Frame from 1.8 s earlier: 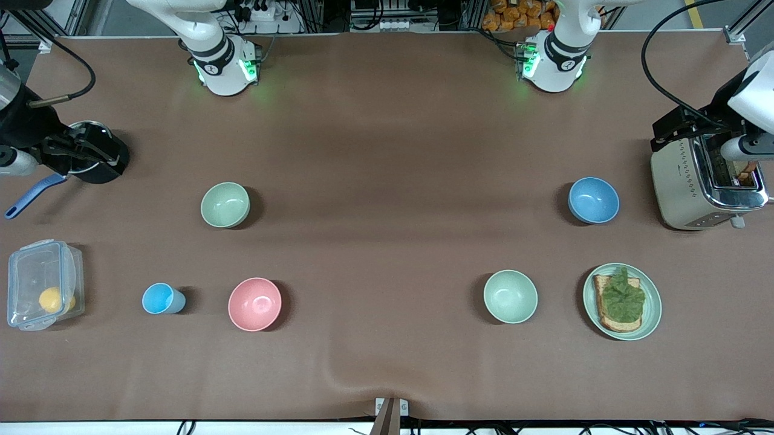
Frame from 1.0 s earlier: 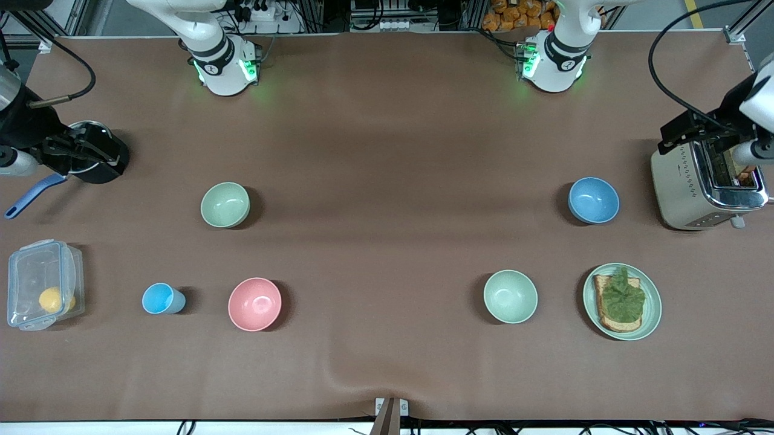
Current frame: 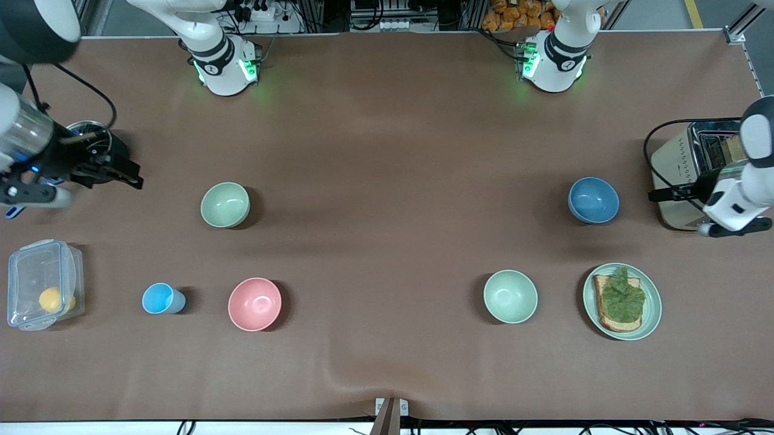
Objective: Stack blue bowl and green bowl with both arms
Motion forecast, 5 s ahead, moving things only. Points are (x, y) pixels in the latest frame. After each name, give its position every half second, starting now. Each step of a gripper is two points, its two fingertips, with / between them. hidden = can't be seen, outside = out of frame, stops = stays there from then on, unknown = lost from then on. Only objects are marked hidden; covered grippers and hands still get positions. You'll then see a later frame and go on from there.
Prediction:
green bowl: (225, 205) (225, 205) (225, 205) (225, 205) (225, 205) (231, 206) (246, 207) (261, 207) (302, 197) (348, 179) (369, 175)
robot's left gripper: (651, 197)/(686, 192) (619, 194)/(651, 189) (610, 195)/(640, 191) (604, 196)/(634, 192) (599, 199)/(628, 195) (603, 198)/(619, 196) (611, 199)/(613, 199) (616, 203)/(618, 203) (625, 209)/(627, 209) (609, 212)/(610, 212) (602, 212)/(604, 212)
robot's right gripper: (94, 184)/(140, 185) (125, 217)/(164, 215) (153, 232)/(187, 229) (173, 232)/(205, 228) (187, 223)/(217, 219) (197, 219)/(216, 216) (207, 217)/(209, 217) (227, 215)/(229, 215) (283, 199)/(285, 199) (328, 182)/(330, 182) (355, 173)/(356, 173)

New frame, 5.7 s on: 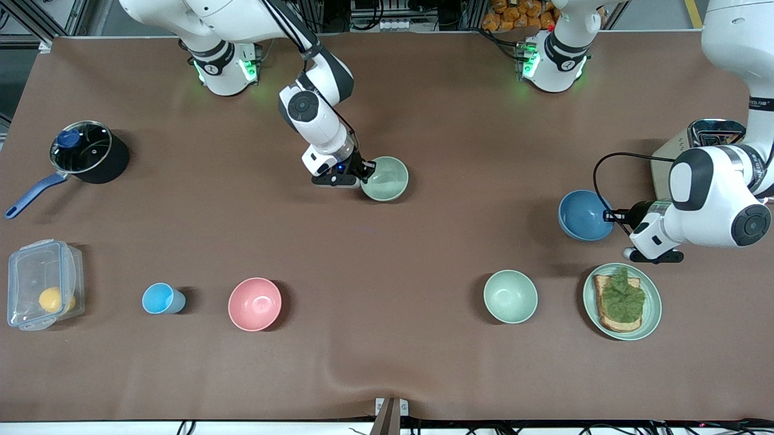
blue bowl: (585, 215) (584, 214) (579, 211) (566, 208) (550, 204) (548, 203) (546, 201) (545, 200) (544, 198) (542, 194) (520, 188)
robot's left gripper: (605, 215)/(606, 215) (604, 215)/(606, 215) (601, 211)/(602, 211) (578, 207)/(580, 208) (570, 204)/(571, 204) (565, 203)/(567, 203) (564, 200)/(566, 200) (564, 200)/(566, 200) (563, 197)/(565, 197) (562, 193)/(563, 194) (540, 186)/(541, 186)
robot's right gripper: (363, 182)/(365, 182) (354, 183)/(374, 184) (339, 181)/(370, 181) (318, 199)/(349, 185) (308, 220)/(335, 199) (321, 202)/(347, 190) (316, 208)/(334, 219) (329, 201)/(343, 220) (330, 198)/(341, 222) (343, 188)/(352, 215) (348, 187)/(357, 214)

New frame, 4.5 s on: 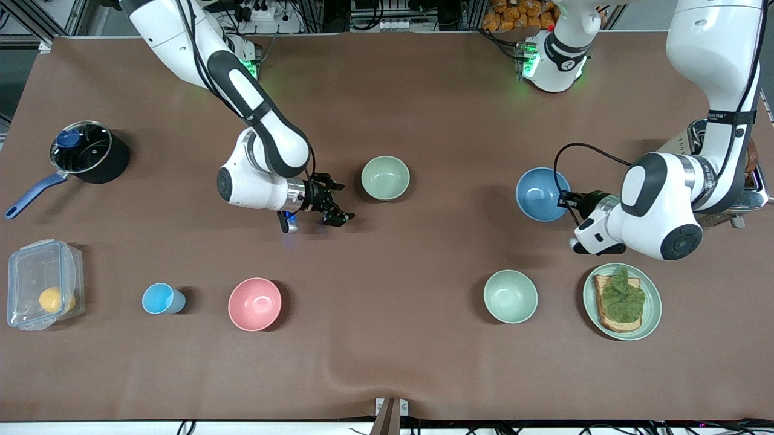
blue bowl: (543, 195) (522, 188) (496, 181) (464, 181) (430, 177) (417, 174) (406, 175) (395, 177) (387, 180) stops
robot's left gripper: (562, 194)/(564, 194) (542, 186)/(544, 186) (517, 178)/(519, 178) (488, 177)/(490, 177) (450, 173)/(452, 172) (436, 170)/(438, 170) (426, 171)/(428, 171) (413, 174)/(415, 173) (406, 177)/(408, 177) (402, 174)/(403, 174) (400, 175)/(405, 174)
robot's right gripper: (343, 189)/(352, 215) (347, 188)/(356, 214) (358, 183)/(367, 209) stops

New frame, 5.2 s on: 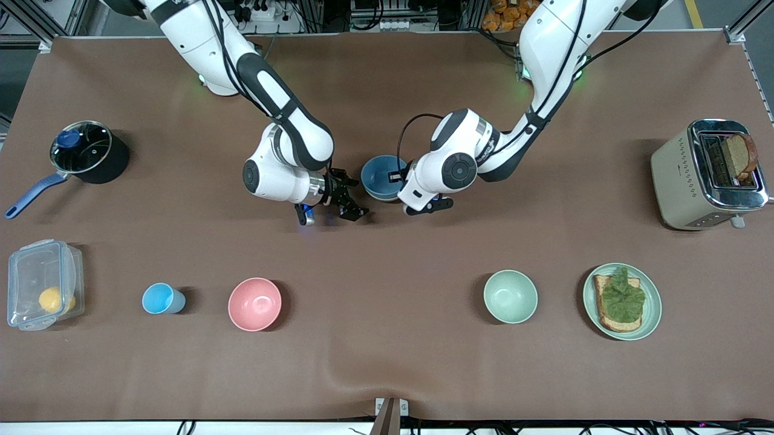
robot's left gripper: (397, 175)/(406, 173) (386, 179)/(415, 173) (393, 175)/(424, 169) (438, 177)/(474, 169) (523, 171)/(562, 158) (605, 154)/(645, 140) (629, 144)/(671, 131) (636, 129)/(681, 117) (637, 127)/(687, 115) (636, 150)/(682, 138) (635, 150)/(682, 141)
robot's right gripper: (357, 184)/(366, 210) (357, 184)/(366, 210) (357, 185)/(366, 211) (353, 183)/(363, 210) (333, 183)/(347, 211) (284, 179)/(302, 210) (201, 174)/(224, 203) (112, 156)/(147, 170) (81, 160)/(121, 163) (63, 168)/(108, 171) (62, 169)/(107, 172)

